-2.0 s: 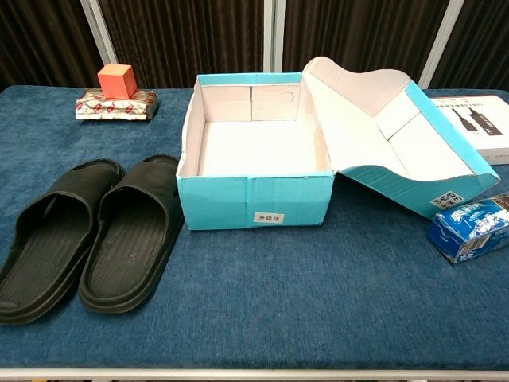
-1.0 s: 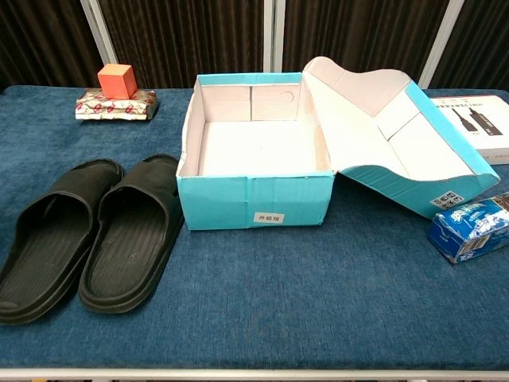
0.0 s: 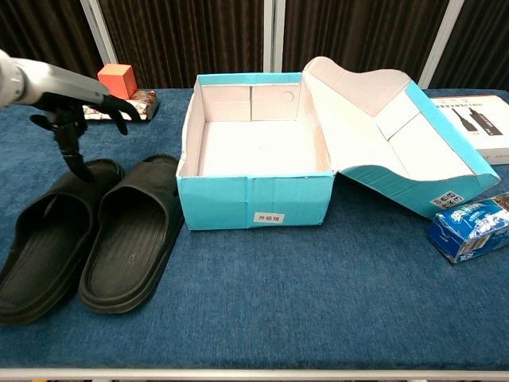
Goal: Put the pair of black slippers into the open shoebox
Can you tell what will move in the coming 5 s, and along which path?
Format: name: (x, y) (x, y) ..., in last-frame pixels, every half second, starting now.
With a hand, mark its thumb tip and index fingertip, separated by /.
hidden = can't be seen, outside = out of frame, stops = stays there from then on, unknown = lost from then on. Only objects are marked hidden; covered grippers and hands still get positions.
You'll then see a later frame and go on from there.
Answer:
black slipper: (134, 233) (134, 233) (132, 229) (130, 212) (99, 162) (94, 101) (166, 76) (227, 79) (264, 84) (279, 101) (288, 119)
five-fingered robot hand: (91, 180)/(138, 119) (108, 189)/(153, 138) (107, 191)/(144, 152) (109, 179)/(136, 144) (74, 126)/(102, 92) (66, 62)/(90, 30) (138, 43)/(152, 11) (198, 49)/(209, 20) (236, 60)/(240, 38) (251, 83)/(250, 64) (258, 111)/(256, 89)

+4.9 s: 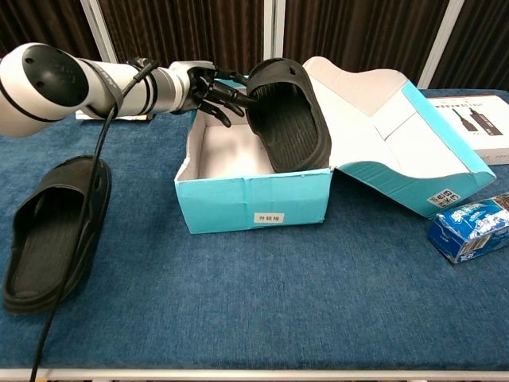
black slipper: (289, 117) (285, 127) (277, 133) (273, 136) stops
black slipper: (58, 233) (58, 233) (58, 233) (58, 233) (58, 233) (58, 233) (58, 233) (58, 233) (59, 233) (35, 163) (101, 61)
turquoise shoebox with hinged lid: (318, 147) (313, 145) (306, 147) stops
five-fingered robot hand: (258, 104)/(256, 84) (258, 137)/(255, 109) (251, 152)/(253, 111) (244, 148)/(259, 90) (238, 138)/(258, 74) (144, 75)/(131, 22) (39, 141)/(68, 79) (45, 202)/(77, 143) (50, 194)/(68, 160) (10, 125)/(26, 95) (76, 23)/(78, 2)

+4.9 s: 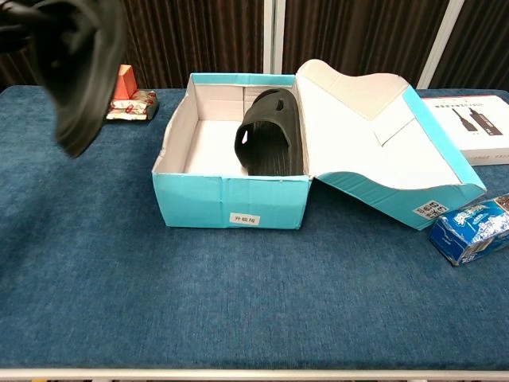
black slipper: (80, 60) (184, 65) (222, 82) (224, 106) (221, 129) (218, 139) (213, 141) (214, 141) stops
five-fingered robot hand: (54, 22)/(57, 0) (163, 29)/(162, 11) (201, 48)/(203, 28) (202, 75)/(209, 51) (201, 108)/(210, 77) (201, 133)/(207, 96) (198, 150)/(203, 100) (195, 144)/(201, 80) (191, 116)/(205, 57) (207, 114)/(221, 81) (226, 121)/(235, 101)

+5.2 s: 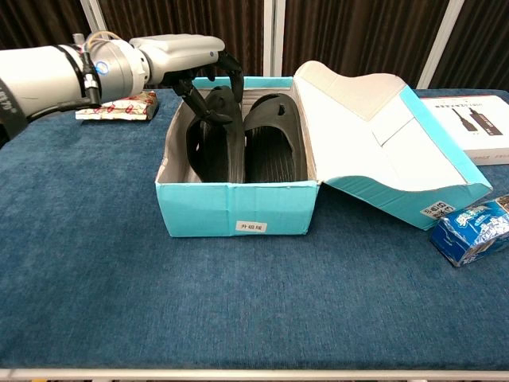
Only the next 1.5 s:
black slipper: (275, 144) (270, 141) (260, 139) (260, 139)
black slipper: (217, 141) (213, 141) (205, 140) (204, 138)
turquoise shoebox with hinged lid: (307, 152) (301, 148) (292, 143) (292, 143)
five-fingered robot hand: (231, 120)/(239, 101) (224, 129)/(231, 109) (191, 118)/(200, 86) (82, 64)/(92, 15)

